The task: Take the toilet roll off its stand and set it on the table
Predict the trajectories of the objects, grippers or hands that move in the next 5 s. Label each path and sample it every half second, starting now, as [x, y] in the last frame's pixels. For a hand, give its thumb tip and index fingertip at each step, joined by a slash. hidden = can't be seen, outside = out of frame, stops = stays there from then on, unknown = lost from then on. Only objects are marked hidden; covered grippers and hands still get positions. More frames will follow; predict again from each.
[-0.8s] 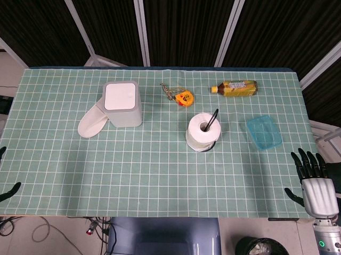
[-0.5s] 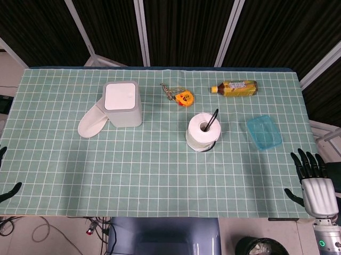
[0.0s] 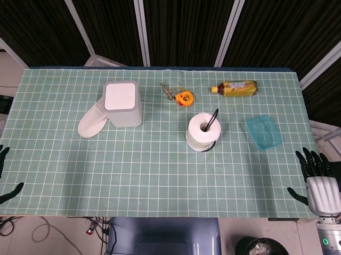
white toilet roll: [203, 132] [203, 132] [203, 132] [203, 132] [203, 132] [203, 132] [202, 132] [201, 129] [200, 125] [201, 117] [214, 97]
black wire roll stand: [204, 134] [204, 134] [204, 134] [204, 134] [204, 134] [204, 134] [204, 134] [201, 132] [198, 130] [196, 129] [196, 127]
left robot hand: [23, 183]/[9, 148] [23, 184]/[9, 149] [22, 184]/[8, 148] [21, 183]/[5, 148] [20, 183]/[4, 148] [19, 183]/[3, 148] [18, 183]/[1, 148] stops
right robot hand: [288, 188]/[297, 152] [284, 189]/[293, 152] [261, 178]/[272, 141] [236, 163]/[249, 128] [217, 154]/[231, 121] [207, 148]/[222, 118] [199, 146]/[215, 116] [197, 141]/[214, 115] [195, 137]/[213, 113] [196, 130]/[215, 104] [208, 114]/[230, 81]

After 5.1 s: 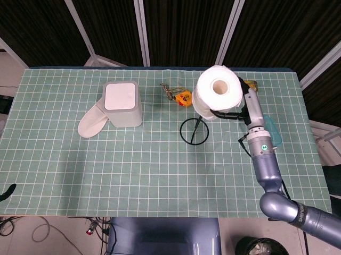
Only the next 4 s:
white toilet roll: [217, 92] [254, 76] [265, 117] [228, 164] [209, 164] [195, 162] [191, 165] stops
right robot hand: [210, 110]/[233, 76] [244, 96]/[274, 58] [258, 134]/[283, 102] [226, 179]/[241, 148] [207, 179]/[220, 149] [194, 178]/[205, 147] [190, 180]/[200, 146] [214, 179]/[224, 139] [248, 175]/[261, 131]

